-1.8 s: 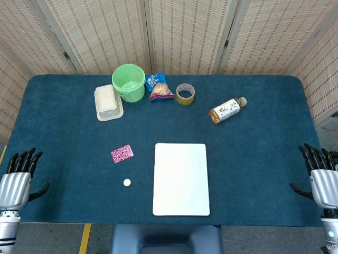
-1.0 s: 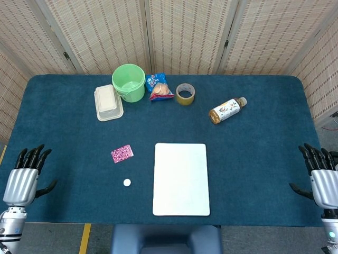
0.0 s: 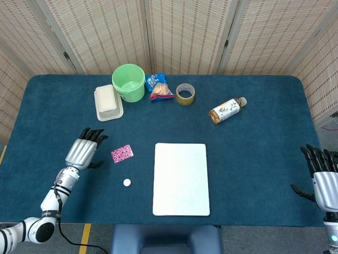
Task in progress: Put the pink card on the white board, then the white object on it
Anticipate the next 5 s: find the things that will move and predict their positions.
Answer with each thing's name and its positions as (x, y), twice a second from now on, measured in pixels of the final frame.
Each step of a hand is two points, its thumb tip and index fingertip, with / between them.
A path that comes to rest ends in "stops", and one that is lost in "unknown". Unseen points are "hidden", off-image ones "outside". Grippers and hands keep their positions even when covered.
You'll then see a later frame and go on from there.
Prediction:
pink patterned card: (122, 153) (122, 153) (122, 153) (122, 153) (122, 153) (122, 153) (121, 153) (122, 154) (125, 154) (144, 159) (165, 166)
left robot hand: (103, 162)/(108, 137) (113, 164)/(117, 141) (118, 163)/(122, 142) (121, 162)/(124, 144) (123, 162)/(125, 144) (123, 162)/(125, 144) (122, 161)/(124, 144) (122, 162)/(124, 144) (125, 162)/(127, 144) (142, 167)/(147, 149) (160, 173)/(170, 156)
right robot hand: (292, 185)/(301, 148) (292, 185)/(302, 148) (293, 186)/(304, 148) (294, 187)/(305, 150) (295, 188)/(306, 151) (296, 188)/(307, 151) (296, 188)/(307, 151) (295, 188)/(306, 151) (295, 188)/(306, 151) (296, 189)/(308, 152) (298, 190)/(310, 153)

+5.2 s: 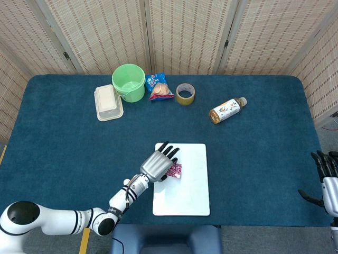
small white disc: (127, 183) (127, 183) (127, 183) hidden (127, 183) (127, 183) (127, 183) (127, 183) (135, 180) (155, 172) (170, 171)
left robot hand: (166, 176)/(177, 159) (165, 176)/(177, 156) (140, 175)/(150, 159) (128, 184)/(135, 170) (123, 188)/(129, 175) (124, 188)/(130, 174) (125, 187)/(130, 174) (125, 187)/(131, 174) (133, 184)/(139, 171) (152, 175)/(159, 162) (167, 174)/(175, 161)

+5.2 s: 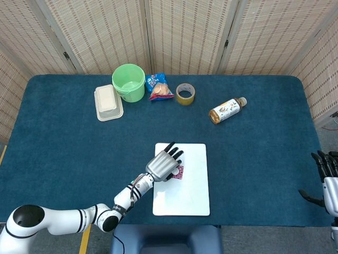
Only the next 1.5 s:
left robot hand: (173, 175)/(181, 161) (170, 175)/(182, 157) (147, 157)/(155, 131) (88, 151)/(86, 124)
right robot hand: (299, 190)/(312, 153) (300, 191)/(313, 154) (299, 188)/(311, 152) (294, 187)/(305, 149)

